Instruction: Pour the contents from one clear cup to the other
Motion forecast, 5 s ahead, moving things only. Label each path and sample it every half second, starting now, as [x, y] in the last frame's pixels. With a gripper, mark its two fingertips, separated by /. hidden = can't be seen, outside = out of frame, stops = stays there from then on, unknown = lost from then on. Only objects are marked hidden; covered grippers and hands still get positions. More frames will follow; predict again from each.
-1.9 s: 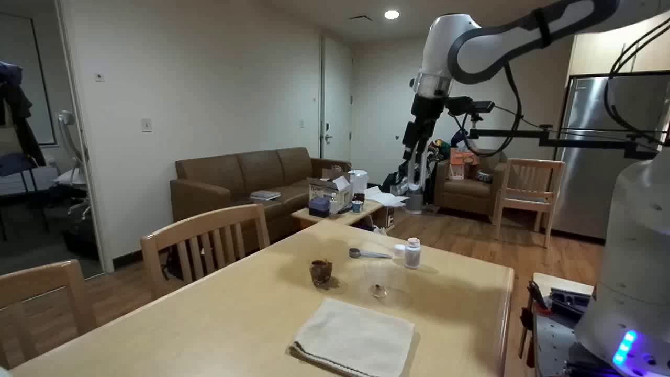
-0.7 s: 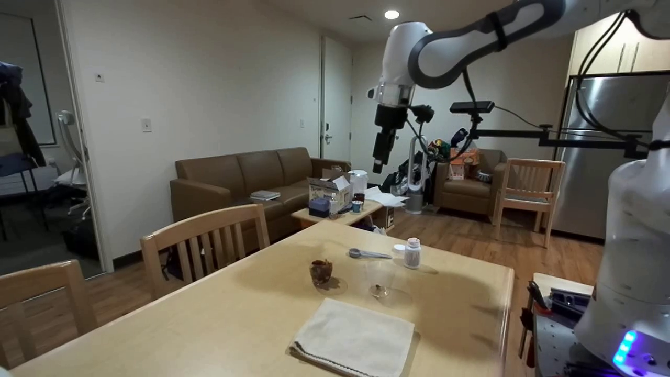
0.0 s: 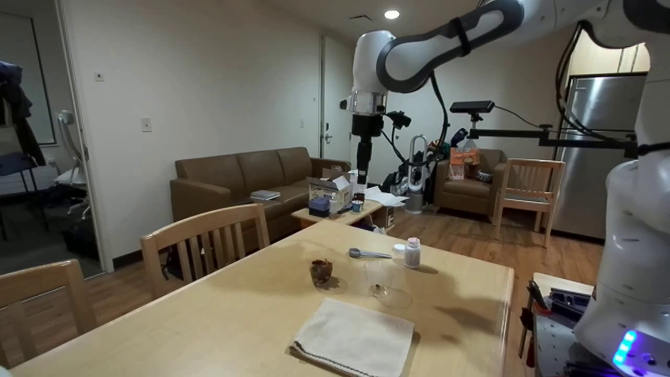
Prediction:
gripper: [363, 176]/[361, 184] [356, 186]/[364, 192] [344, 198]/[358, 202] [323, 203]/[345, 207] [310, 225]/[334, 227] [303, 230]/[327, 234] [306, 251]/[329, 256] [294, 254]/[316, 259] [301, 252]/[313, 255] [302, 259]/[321, 263] [307, 262]/[315, 264]

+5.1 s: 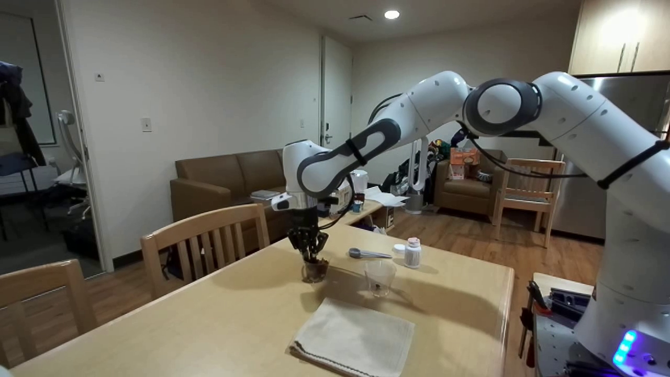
clear plastic cup with dried fruit: [317, 267] [320, 263] [327, 257] [334, 251] [346, 253] [350, 246] [347, 241] [345, 243] [343, 244] [343, 246] [347, 249]
brown dried fruit pieces: [317, 270] [320, 266] [327, 261] [335, 254] [346, 257] [348, 250] [345, 245] [343, 247] stops
gripper: [307, 262]/[314, 264] [308, 260]/[313, 261] [319, 251]/[324, 252] [326, 243]/[331, 244] [338, 250]/[343, 252] [338, 237]/[343, 240] [340, 232]/[344, 236] [344, 223]/[347, 228] [337, 224]/[341, 229] [334, 240]/[338, 245] [340, 242]/[343, 247]

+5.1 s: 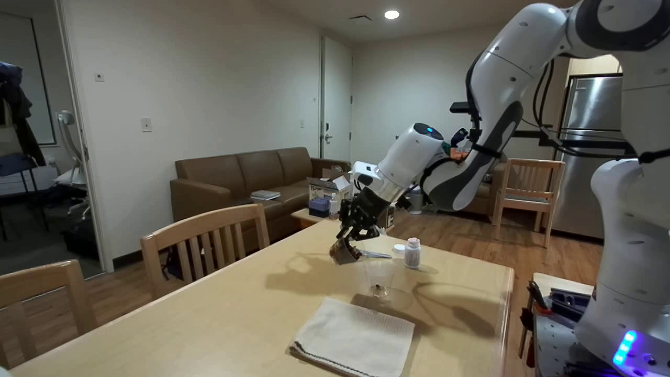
clear plastic cup with dried fruit: [348, 249] [346, 246] [340, 237] [331, 207] [335, 216] [335, 216] [335, 216] [349, 217] [351, 214] [350, 211] [349, 209]
brown dried fruit pieces: [344, 252] [343, 250] [337, 240] [329, 210] [332, 219] [332, 219] [332, 219] [346, 220] [348, 218] stops
gripper: [339, 239]/[343, 244] [338, 237]/[342, 242] [333, 225]/[337, 230] [329, 194]/[331, 199] [331, 206]/[333, 211] [331, 205]/[333, 210] [332, 206]/[334, 211] [346, 207]/[348, 211] [355, 213]/[357, 218] [352, 207]/[354, 212] [348, 193]/[349, 198]

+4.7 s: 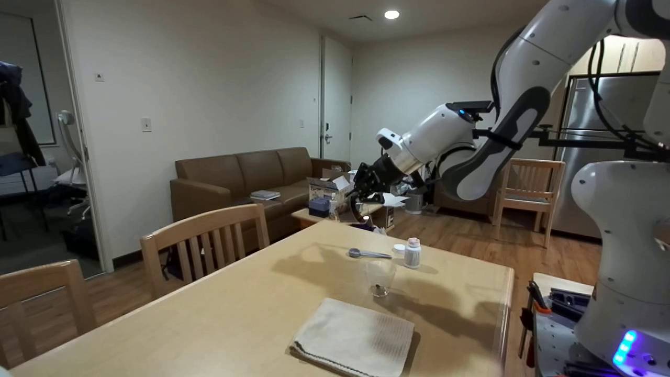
clear plastic cup with dried fruit: [350, 210] [349, 209] [348, 207] [347, 201] [345, 191] [347, 190] [347, 191] [341, 185] [337, 182] [340, 186] [339, 188]
brown dried fruit pieces: [348, 214] [347, 212] [346, 210] [345, 204] [343, 194] [344, 193] [345, 194] [339, 188] [335, 185] [338, 189] [337, 192]
gripper: [348, 199]/[350, 204] [348, 193]/[350, 198] [348, 194]/[349, 199] [347, 189]/[348, 194] [347, 178]/[348, 183] [349, 178]/[351, 183] [349, 178]/[352, 183] [345, 174]/[347, 179] [337, 168]/[339, 173] [341, 173]/[343, 179] [341, 176]/[343, 182]

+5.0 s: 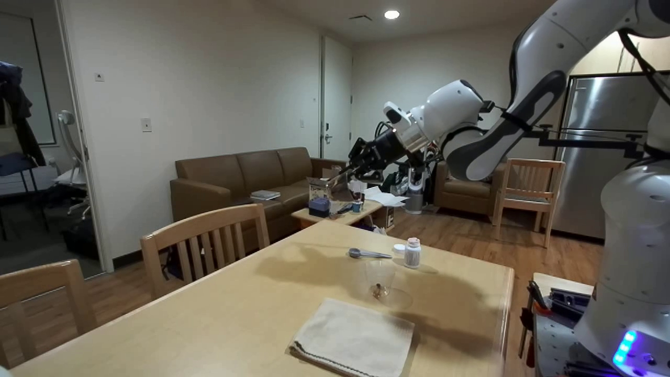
clear plastic cup with dried fruit: [339, 188] [337, 192] [331, 183] [325, 172] [315, 148] [312, 129] [317, 116] [326, 113] [327, 116] [328, 117] [328, 123]
brown dried fruit pieces: [337, 192] [335, 196] [329, 186] [323, 176] [313, 152] [310, 132] [314, 120] [323, 117] [324, 121] [326, 123] [327, 128]
gripper: [341, 176]/[343, 182] [340, 180]/[342, 185] [334, 168]/[336, 173] [334, 170]/[336, 175] [312, 127]/[313, 133] [313, 117]/[313, 123] [319, 104]/[319, 109] [328, 100]/[329, 105] [329, 102]/[329, 108] stops

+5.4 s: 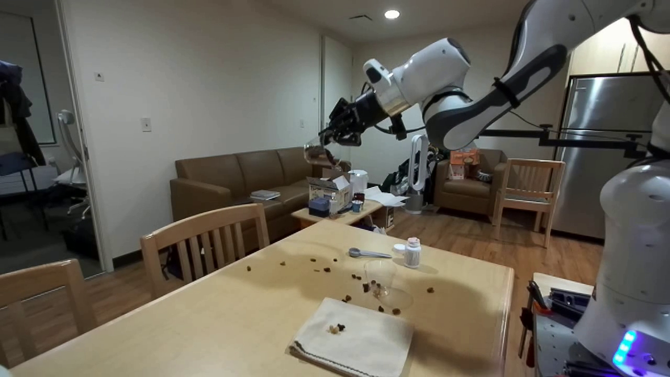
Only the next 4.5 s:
clear plastic cup with dried fruit: [320, 152] [308, 172] [301, 192] [326, 207] [340, 213] [357, 223] [365, 227] [376, 232] [380, 238] [374, 247]
brown dried fruit pieces: [320, 158] [309, 179] [302, 199] [327, 214] [341, 218] [358, 227] [366, 232] [377, 237] [382, 243] [375, 251]
gripper: [321, 137]/[322, 143] [297, 184]/[299, 189] [294, 178]/[296, 182] [319, 196]/[324, 200] [323, 197]/[327, 201] [347, 213]/[352, 215] [346, 214]/[351, 216] [364, 224]/[370, 225] [366, 231]/[371, 232] [356, 240]/[362, 240]

